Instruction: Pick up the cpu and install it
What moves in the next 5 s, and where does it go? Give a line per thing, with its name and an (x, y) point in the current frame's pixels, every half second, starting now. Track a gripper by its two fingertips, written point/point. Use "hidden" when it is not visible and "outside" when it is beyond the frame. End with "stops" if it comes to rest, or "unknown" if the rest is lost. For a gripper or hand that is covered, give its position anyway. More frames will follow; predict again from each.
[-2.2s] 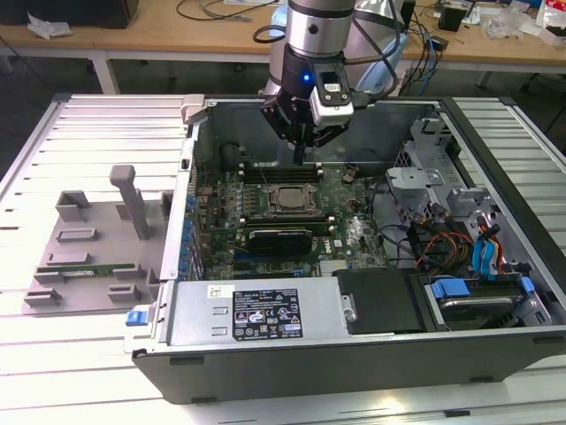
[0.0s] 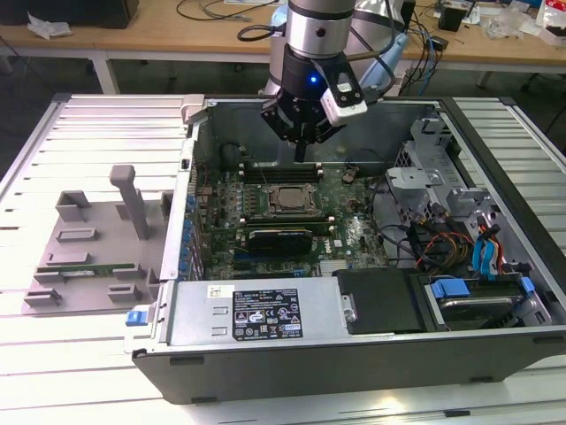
gripper: (299, 171)/(299, 171) (299, 171)/(299, 171) (299, 171)/(299, 171) (299, 171)/(299, 171) (299, 172)/(299, 172) (299, 172)/(299, 172) (293, 172)/(292, 172) (291, 172)/(291, 172) (291, 172)/(291, 172) (286, 173)/(285, 173) (281, 173)/(280, 173)

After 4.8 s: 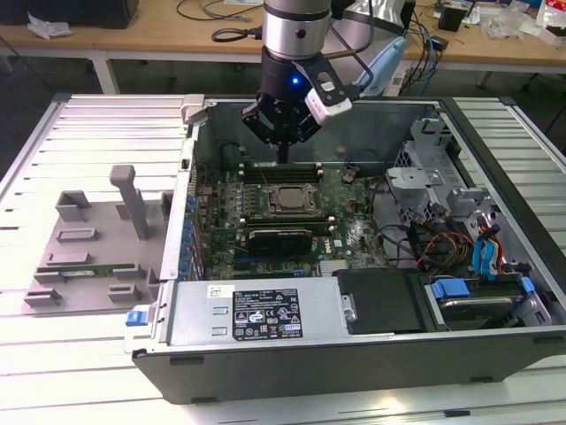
thin metal socket locking lever: (264, 176) (264, 176) (264, 176) (264, 176) (264, 176) (264, 176) (264, 176) (265, 175) (265, 175) (266, 175) (276, 175)
gripper: (282, 173)/(282, 173) (277, 173)/(277, 173) (275, 173)/(275, 173) (272, 174)/(271, 174) (266, 174)/(266, 174) (260, 176)/(260, 176) (252, 174)/(252, 174) (249, 172)/(249, 172) (253, 171)/(252, 171) (259, 171)/(258, 171) (272, 171)/(272, 171)

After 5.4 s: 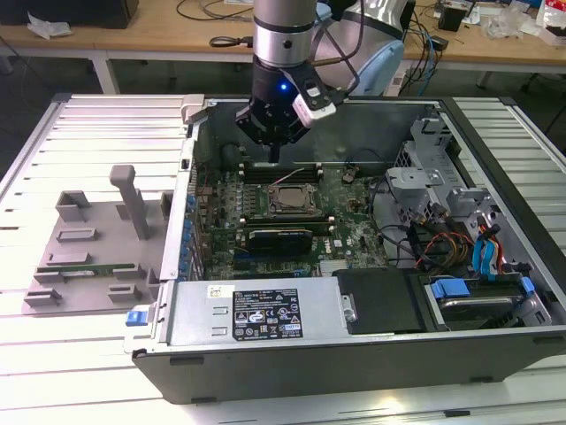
gripper: (275, 171)/(274, 171) (277, 172)/(277, 172) (281, 173)/(281, 173) (283, 173)/(283, 174) (284, 175)/(284, 175) (285, 176)/(285, 176) (286, 177)/(286, 178) (286, 179)/(286, 179) (286, 181)/(285, 181) stops

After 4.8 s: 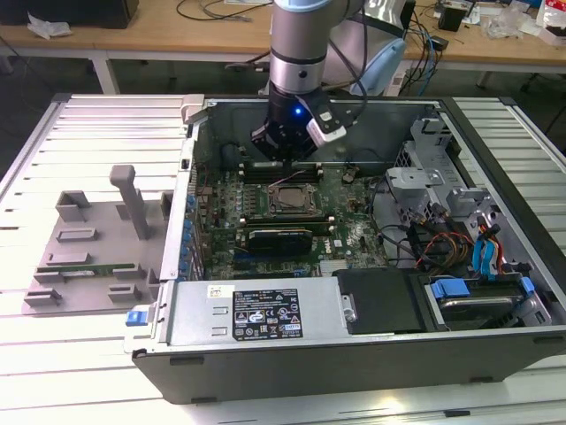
gripper: (286, 184)/(285, 184) (289, 186)/(289, 186) (293, 188)/(293, 188) (297, 190)/(296, 191) (298, 192)/(297, 192) (299, 193)/(299, 193) (299, 192)/(299, 192) (300, 192)/(300, 192) (301, 195)/(300, 195) stops

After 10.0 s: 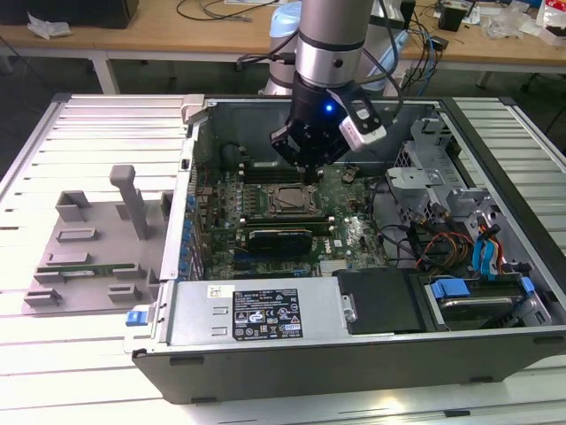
gripper: (308, 195)/(307, 195) (308, 200)/(308, 200) (307, 208)/(306, 208) (301, 211)/(300, 211) (291, 216)/(290, 216) (287, 219)/(287, 219) (286, 220)/(285, 221) (284, 222)/(283, 222) stops

